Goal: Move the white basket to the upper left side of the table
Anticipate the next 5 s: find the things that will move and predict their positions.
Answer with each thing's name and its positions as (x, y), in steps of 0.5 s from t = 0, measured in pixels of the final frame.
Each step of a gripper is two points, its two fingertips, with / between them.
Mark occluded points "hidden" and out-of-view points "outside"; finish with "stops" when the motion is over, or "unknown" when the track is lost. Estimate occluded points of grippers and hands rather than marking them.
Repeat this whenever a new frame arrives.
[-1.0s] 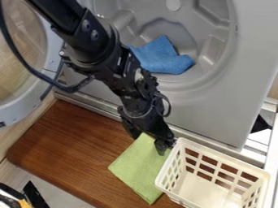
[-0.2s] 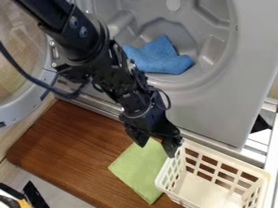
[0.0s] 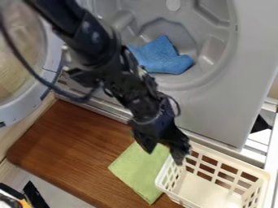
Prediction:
white plastic basket: (212, 182) (212, 182) (211, 182) (211, 183) (212, 183) (205, 175) (194, 161) (156, 144) (122, 134) (115, 132) (113, 132)
black robot gripper: (149, 153)/(179, 165) (157, 162)/(186, 175) (164, 165)/(182, 175) (168, 166)/(177, 172) (169, 163)/(178, 169) (162, 152)/(171, 157) (149, 137)/(159, 142) (115, 124)/(124, 130) (83, 122)/(93, 126) (78, 123)/(87, 128) (76, 123)/(86, 128)

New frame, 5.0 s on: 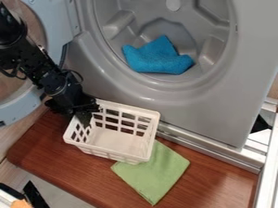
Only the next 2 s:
white plastic basket: (113, 132) (109, 134) (116, 133) (126, 131) (118, 129)
green cloth: (151, 168) (151, 168) (152, 170) (155, 172) (155, 172)
black robot gripper: (76, 123)/(86, 128) (68, 122)/(96, 127) (76, 116)/(108, 124) (92, 103)/(120, 113) (98, 94)/(124, 104)

